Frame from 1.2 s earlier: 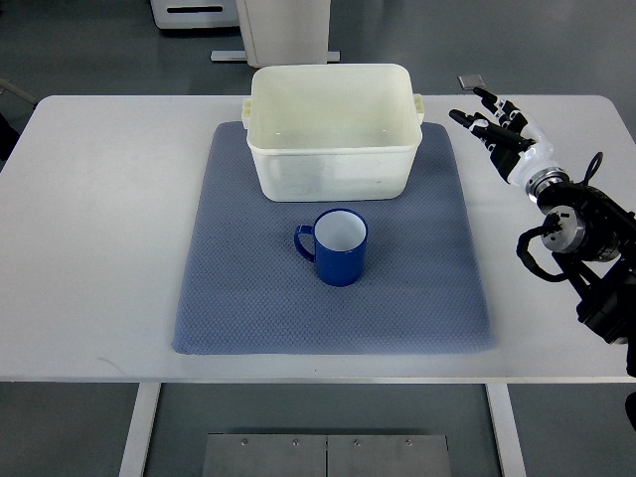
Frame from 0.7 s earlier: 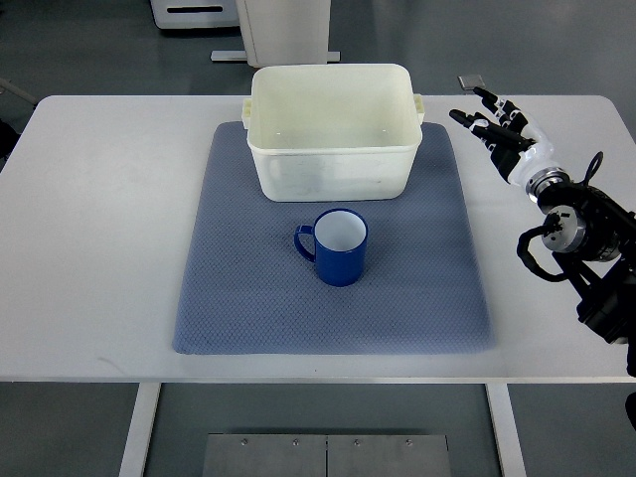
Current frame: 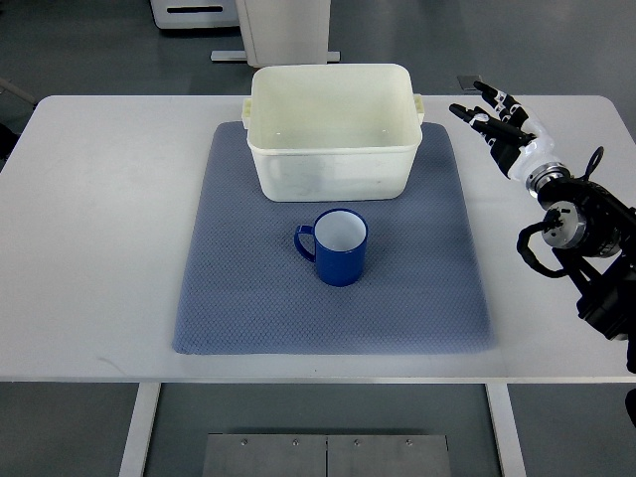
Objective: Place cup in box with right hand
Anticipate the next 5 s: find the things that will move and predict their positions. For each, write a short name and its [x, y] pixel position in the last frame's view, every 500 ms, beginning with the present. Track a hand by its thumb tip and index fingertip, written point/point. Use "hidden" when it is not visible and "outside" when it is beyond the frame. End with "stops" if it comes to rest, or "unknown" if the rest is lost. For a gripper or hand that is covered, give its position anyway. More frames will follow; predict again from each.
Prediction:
yellow tennis ball: hidden hidden hidden hidden [307, 65] [362, 39] [396, 50] [432, 42] [459, 13] [474, 1] hidden
black and white robot hand: [450, 107]/[474, 83] [449, 102]/[473, 77] [448, 98]/[473, 74] [441, 63]/[463, 25] [373, 120]/[370, 53] [342, 191]/[322, 123] [339, 225]/[315, 161] [338, 246]/[313, 187] [336, 252]/[314, 198] [332, 255]/[312, 202] [329, 263]/[309, 210]
human hand on the left: outside outside outside outside [68, 89]/[84, 95] [116, 36]/[126, 48] outside outside outside outside outside

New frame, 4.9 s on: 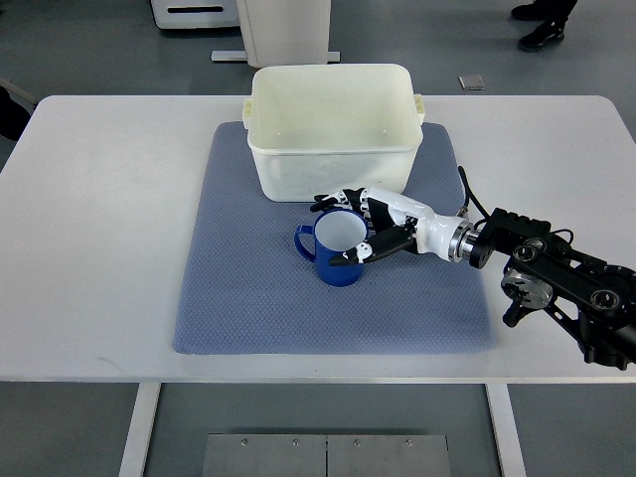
blue mug: [337, 246] [336, 247] [335, 249] [329, 224] [345, 143] [368, 67] [364, 75] [360, 92] [365, 97] [364, 93] [344, 138]
black and white robot hand: [330, 261]/[310, 209] [326, 266]/[310, 215] [325, 263]/[316, 217] [319, 238]/[314, 192] [336, 158]/[328, 102] [350, 72]/[357, 25] [342, 75]/[359, 36] [337, 89]/[358, 56] [342, 94]/[365, 61] [339, 96]/[361, 56] [329, 99]/[341, 54]

